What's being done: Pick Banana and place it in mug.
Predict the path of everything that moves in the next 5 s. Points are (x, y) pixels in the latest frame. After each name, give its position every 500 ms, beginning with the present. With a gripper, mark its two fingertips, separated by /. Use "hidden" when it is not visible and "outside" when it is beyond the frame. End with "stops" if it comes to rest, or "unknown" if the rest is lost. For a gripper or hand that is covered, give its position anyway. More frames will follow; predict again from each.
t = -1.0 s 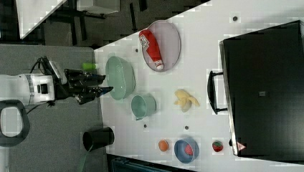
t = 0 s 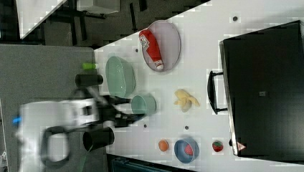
yellow peeled toy banana: (186, 100) (186, 100) (186, 100) (182, 100) (170, 99) (158, 99) (141, 100) (110, 103) (115, 103) (122, 103) (129, 104)
black two-finger gripper: (132, 101)/(145, 115) (159, 105)/(167, 109) (181, 107)/(186, 109) (189, 109)/(195, 111) (175, 108)/(181, 110) (162, 108)/(168, 109) (144, 109)/(150, 110) (113, 112)/(119, 112) (117, 111)/(122, 112) (122, 109)/(128, 112) (123, 107)/(129, 112)

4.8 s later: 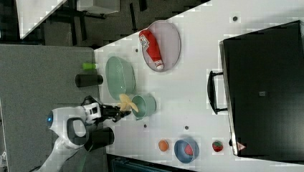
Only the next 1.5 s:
yellow peeled toy banana: (126, 104) (133, 105) (139, 105) (143, 106)
black two-finger gripper: (125, 109)/(131, 112) (119, 103)/(126, 111) (112, 98)/(121, 110) (108, 95)/(118, 110)

